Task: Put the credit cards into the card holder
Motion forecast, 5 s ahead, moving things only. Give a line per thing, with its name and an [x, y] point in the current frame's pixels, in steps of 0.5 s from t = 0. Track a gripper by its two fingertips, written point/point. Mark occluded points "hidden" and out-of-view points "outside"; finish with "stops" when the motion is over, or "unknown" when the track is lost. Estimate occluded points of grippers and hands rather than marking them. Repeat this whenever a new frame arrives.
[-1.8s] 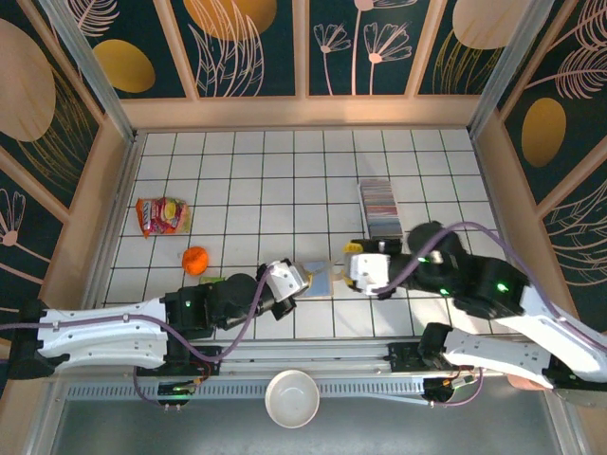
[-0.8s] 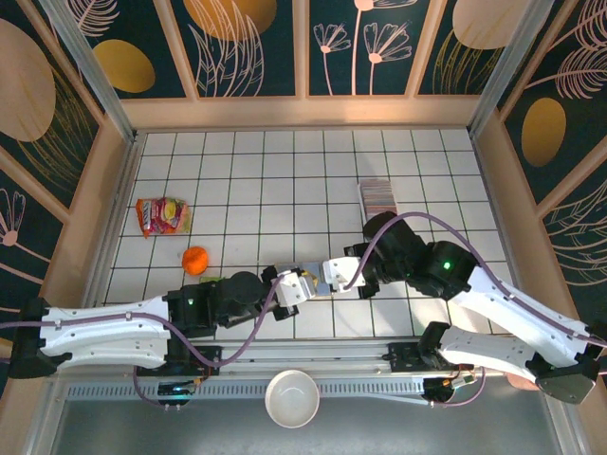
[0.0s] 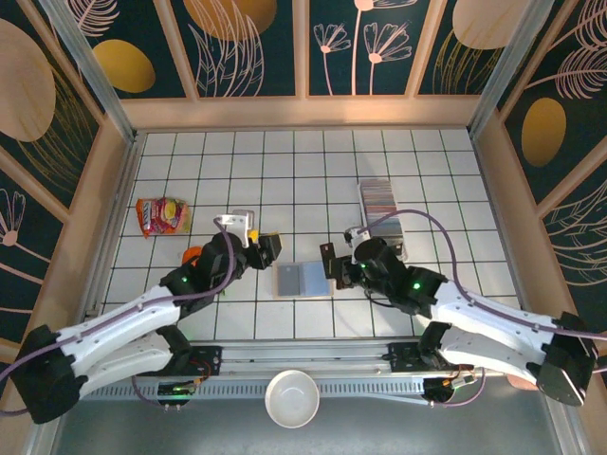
black credit card: [328, 261] [314, 277] [308, 278] [305, 278] [305, 276] [304, 276] [303, 280] stops
robot's left gripper: [258, 233]/[277, 235] [268, 263]/[276, 261] [273, 272]/[277, 271] [273, 280]/[275, 279] stops
robot's right gripper: [332, 263]/[332, 263] [317, 278]/[317, 278] [310, 278]/[310, 278] [307, 279]/[307, 279] [309, 277]/[309, 277] [308, 277]/[308, 277] [307, 280]/[307, 280] [306, 282]/[306, 283] [306, 281]/[306, 281] [306, 277]/[317, 280] [302, 280]/[309, 281]

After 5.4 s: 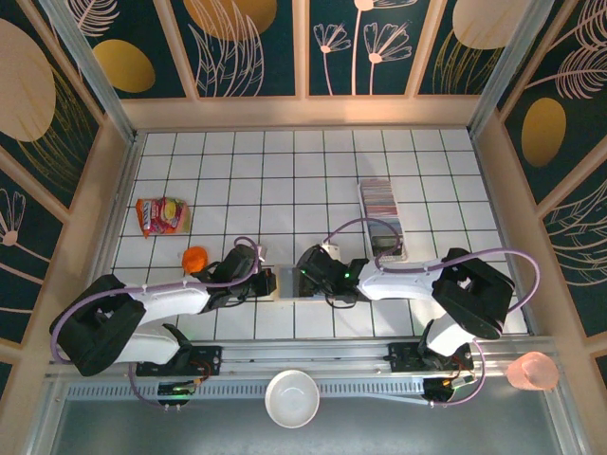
black credit card: [301, 282] [301, 283] [301, 283] [300, 283] [298, 283] [292, 283] [294, 283] [290, 282] [284, 282] stops
robot's right gripper: [306, 279]/[319, 281] [302, 280]/[312, 281] [300, 275]/[310, 276] [304, 282]/[315, 282] [300, 283]/[310, 283] [288, 281]/[298, 281] [293, 278]/[305, 278] [292, 280]/[303, 280] [283, 276]/[294, 276] [292, 275]/[305, 276] [308, 287]/[322, 287]

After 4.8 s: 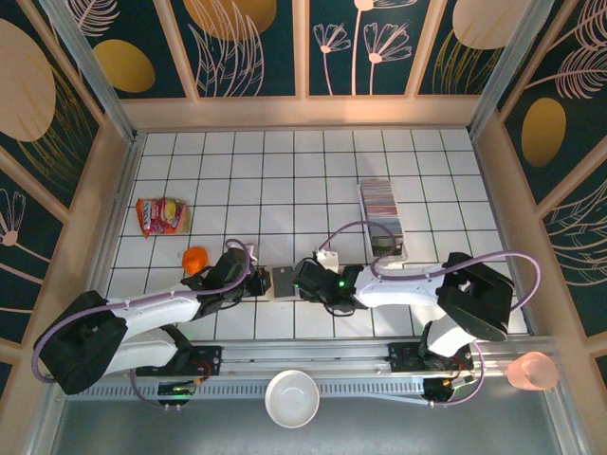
robot's left gripper: [269, 278]/[269, 278] [268, 280]/[268, 280] [268, 281]/[268, 281] [268, 282]/[268, 282] [263, 279]/[263, 279] [260, 282]/[260, 282] [249, 276]/[249, 276] [256, 268]/[264, 266] [267, 268]/[274, 267] stops
robot's right gripper: [308, 285]/[322, 286] [304, 285]/[318, 286] [301, 283]/[314, 283] [289, 282]/[302, 283] [280, 281]/[292, 282] [279, 280]/[291, 282] [256, 276]/[267, 275] [307, 227]/[319, 216] [383, 237]/[388, 206] [387, 246]/[383, 213] [387, 243]/[381, 211]

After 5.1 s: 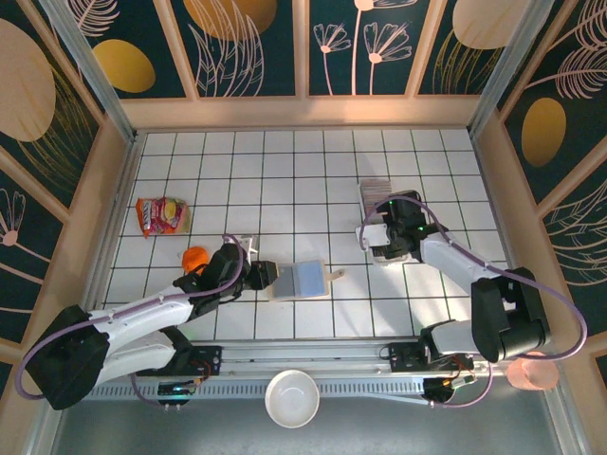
robot's right gripper: [386, 243]/[380, 212] [387, 242]/[381, 210] [387, 237]/[383, 209] [387, 236]/[384, 205] [385, 244]/[381, 212] [385, 237]/[382, 217] [386, 234]/[384, 219] [388, 240]/[385, 219] [393, 252]/[390, 220] [395, 245]/[392, 223] [396, 240]/[394, 229]

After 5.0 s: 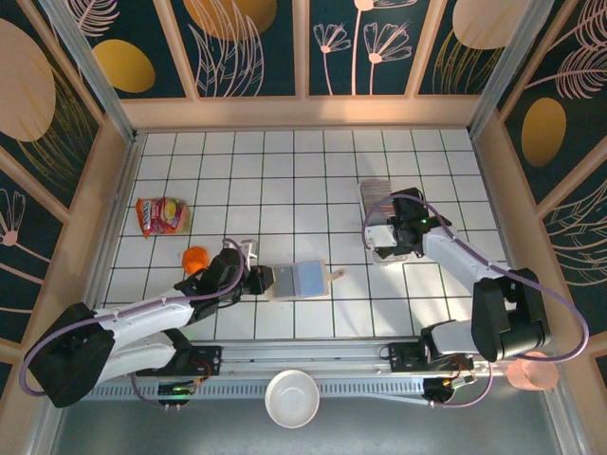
black credit card: [387, 249] [387, 249] hidden hidden hidden hidden [328, 235] [304, 260] [301, 271] [300, 274] [300, 276]
robot's right gripper: [396, 240]/[394, 229] [394, 233]/[394, 231] [395, 237]/[395, 236] [398, 248]/[398, 248] [402, 248]/[402, 248] [392, 219]/[392, 219] [338, 251]/[338, 251] [313, 273]/[314, 273] [309, 282]/[309, 282] stops

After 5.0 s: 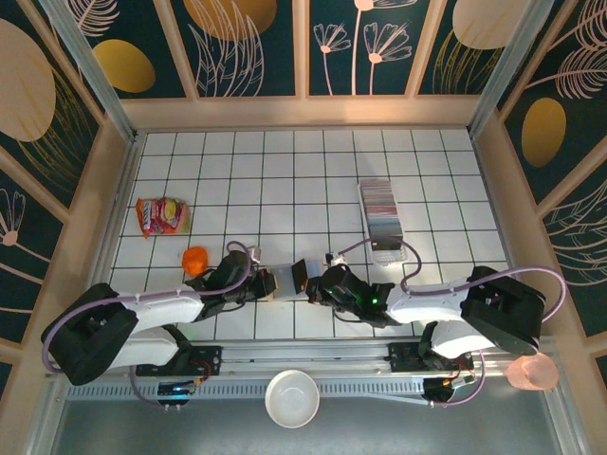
black credit card: [300, 276] [299, 277] [299, 277] [298, 277] [297, 277] [296, 277] [294, 279] [288, 281] [282, 281] stops
robot's right gripper: [309, 285]/[309, 285] [308, 285]/[308, 285] [307, 284]/[307, 284] [307, 286]/[308, 286] [307, 286]/[307, 286] [305, 287]/[305, 287] [304, 291]/[304, 291] [295, 292]/[296, 292] [290, 293]/[302, 293] [300, 284]/[300, 284] [295, 284]/[295, 284]

